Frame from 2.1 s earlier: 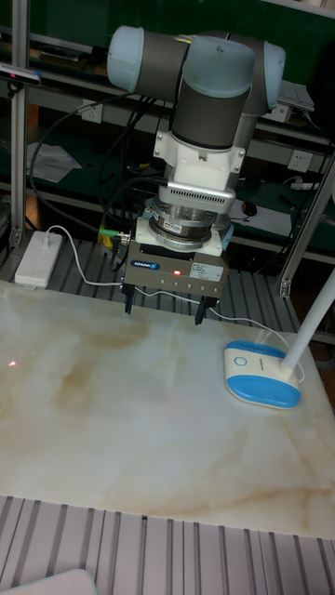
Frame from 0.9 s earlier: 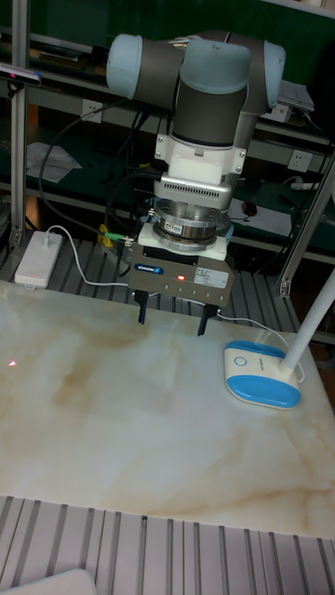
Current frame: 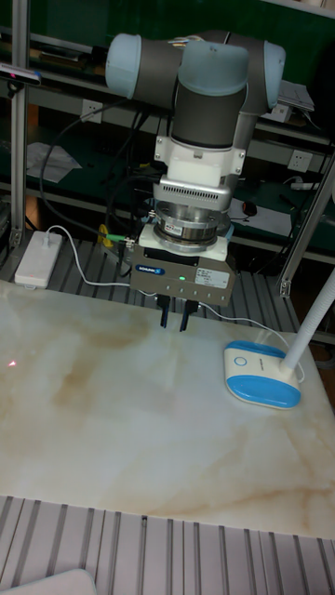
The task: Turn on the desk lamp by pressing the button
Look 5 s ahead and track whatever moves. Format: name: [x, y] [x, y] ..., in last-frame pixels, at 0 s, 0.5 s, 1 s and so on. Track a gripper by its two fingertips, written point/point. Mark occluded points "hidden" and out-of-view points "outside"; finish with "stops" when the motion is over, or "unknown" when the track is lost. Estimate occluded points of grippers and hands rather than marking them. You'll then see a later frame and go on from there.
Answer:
black two-finger gripper: [164, 327]/[182, 331] [161, 326]/[176, 329] [158, 323]/[169, 326] [155, 321]/[162, 324] [155, 321]/[162, 323] [157, 322]/[163, 324] [158, 322]/[164, 324] [158, 321]/[164, 323] [158, 320]/[164, 322] [157, 316]/[163, 318] [154, 308]/[160, 310]

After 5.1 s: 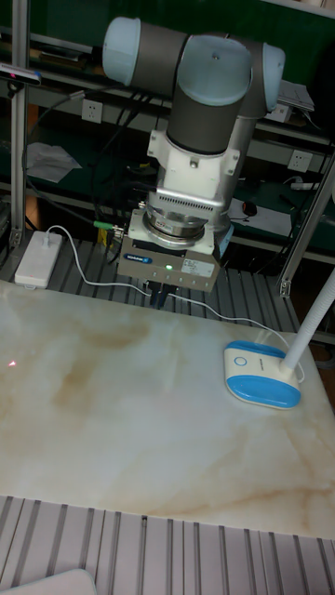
black two-finger gripper: [153, 306]/[159, 308] [161, 304]/[167, 305] [171, 300]/[176, 301] [181, 296]/[186, 297] [182, 299]/[187, 299] [183, 302]/[188, 301] [185, 304]/[189, 303] [198, 307]/[201, 305] [211, 309]/[212, 306] [218, 310]/[218, 307] [213, 308]/[214, 306]

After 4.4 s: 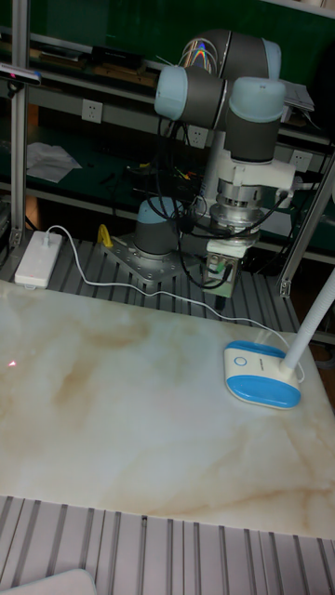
black two-finger gripper: [219, 310]/[219, 307] [214, 309]/[215, 306] [210, 307]/[210, 304] [207, 304]/[207, 302] [205, 301]/[205, 299] [211, 302]/[211, 299] [222, 304]/[223, 301] [231, 307]/[231, 304] [241, 315]/[242, 312] [249, 323]/[249, 320] [246, 331]/[246, 328]

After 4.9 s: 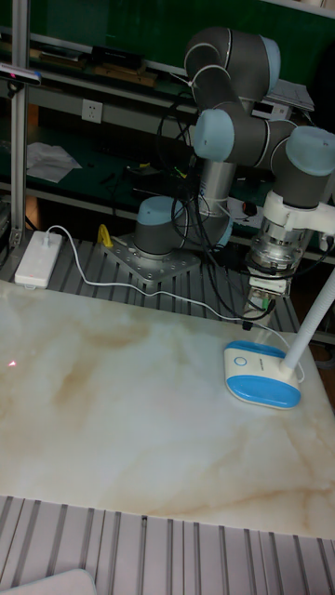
black two-finger gripper: [246, 329]/[247, 327] [245, 336]/[245, 333] [243, 342]/[243, 339] [242, 348]/[242, 346] [241, 352]/[241, 349] [240, 355]/[240, 353] [239, 358]/[239, 356] [238, 360]/[238, 357] [237, 361]/[237, 358] [232, 360]/[232, 358] [228, 360]/[228, 357]

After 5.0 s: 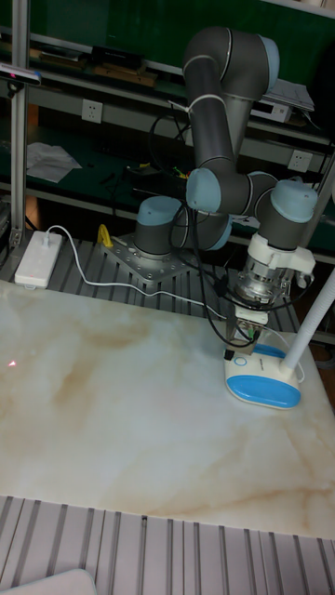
black two-finger gripper: [228, 360]/[228, 357] [234, 358]/[235, 355] [241, 356]/[241, 354] [243, 358]/[243, 355] [243, 360]/[243, 358] [243, 362]/[243, 359] [242, 363]/[242, 360] [241, 364]/[242, 361] [239, 363]/[240, 360] [237, 362]/[237, 360] [236, 362]/[237, 359]

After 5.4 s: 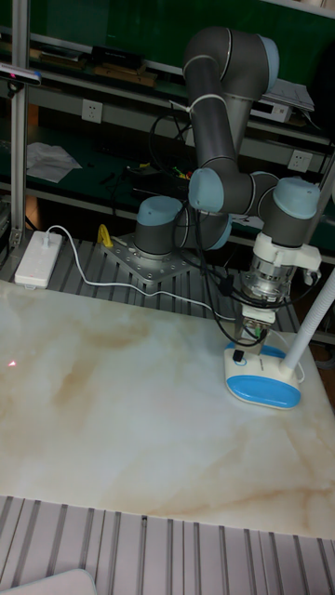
black two-finger gripper: [237, 361]/[238, 359] [235, 359]/[235, 356] [233, 356]/[233, 353] [232, 354]/[232, 352] [235, 356]/[234, 354] [238, 358]/[237, 356] [239, 361]/[238, 359] [239, 361]/[238, 358] [238, 358]/[238, 355] [237, 355]/[237, 352] [236, 358]/[236, 355]

